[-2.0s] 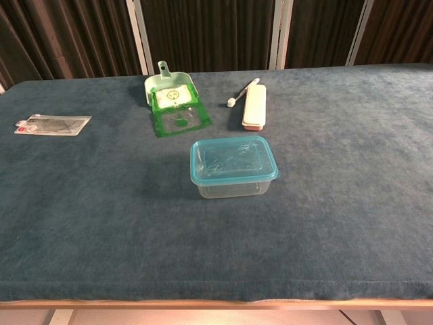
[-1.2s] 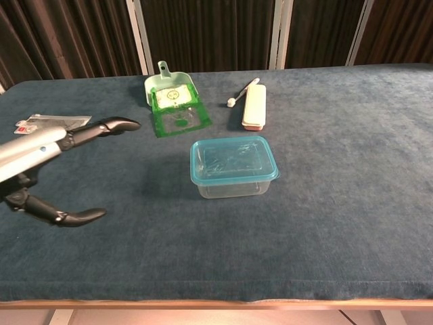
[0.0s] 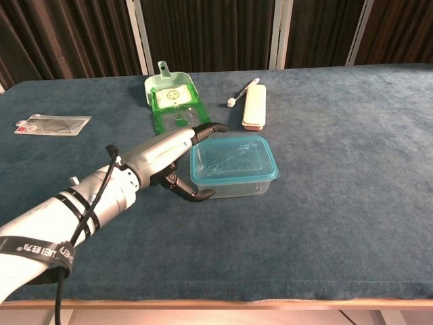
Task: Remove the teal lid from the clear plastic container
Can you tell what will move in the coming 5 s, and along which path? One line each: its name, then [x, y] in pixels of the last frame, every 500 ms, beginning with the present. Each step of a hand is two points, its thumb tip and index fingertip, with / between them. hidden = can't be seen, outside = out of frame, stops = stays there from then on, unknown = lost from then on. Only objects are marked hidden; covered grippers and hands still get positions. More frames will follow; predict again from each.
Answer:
teal plastic lid: [233, 160] [233, 160] [237, 160] [254, 176] [266, 185] [266, 188] [260, 190] [254, 191] stops
clear plastic container: [233, 170] [233, 170] [236, 170] [252, 187] [263, 196] [264, 199] [258, 202] [253, 202] stops
left robot hand: [214, 192]/[228, 129] [221, 190]/[233, 131] [224, 192]/[234, 133] [238, 209]/[249, 142] [249, 217]/[262, 146] [248, 220]/[262, 148] [242, 224]/[256, 151] [236, 225]/[250, 154] [234, 225]/[248, 154] stops
right robot hand: outside outside outside outside [418, 193]/[377, 135] [358, 218]/[319, 167] [317, 232]/[289, 194] [298, 228]/[278, 197] [293, 222]/[278, 196] [296, 219]/[281, 194] [297, 215]/[282, 190]

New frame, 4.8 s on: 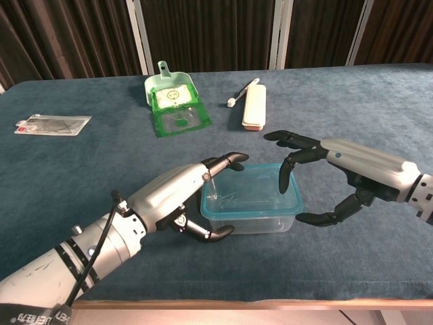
teal plastic lid: [251, 190] [251, 190] [250, 189] [249, 188] [251, 188] [250, 188] [248, 186] [247, 174] [258, 149] [310, 134] [351, 142]
clear plastic container: [250, 202] [250, 201] [250, 200] [250, 199] [251, 199] [251, 200] [250, 202] [251, 205] [251, 209] [247, 215] [247, 215]
left robot hand: [233, 227]/[248, 157] [233, 228]/[249, 158] [232, 229]/[249, 160] [230, 230]/[249, 162] [230, 234]/[250, 165] [229, 236]/[250, 166] [227, 237]/[250, 166] [225, 227]/[247, 153] [215, 200]/[234, 121] [173, 184]/[195, 98] [111, 173]/[126, 92]
right robot hand: [296, 217]/[282, 192] [297, 213]/[282, 188] [295, 208]/[281, 182] [292, 202]/[278, 177] [292, 196]/[280, 171] [287, 192]/[279, 174] [278, 188]/[276, 181] [275, 175]/[274, 168] [281, 150]/[280, 141] [318, 119]/[317, 114] [353, 132]/[351, 127]

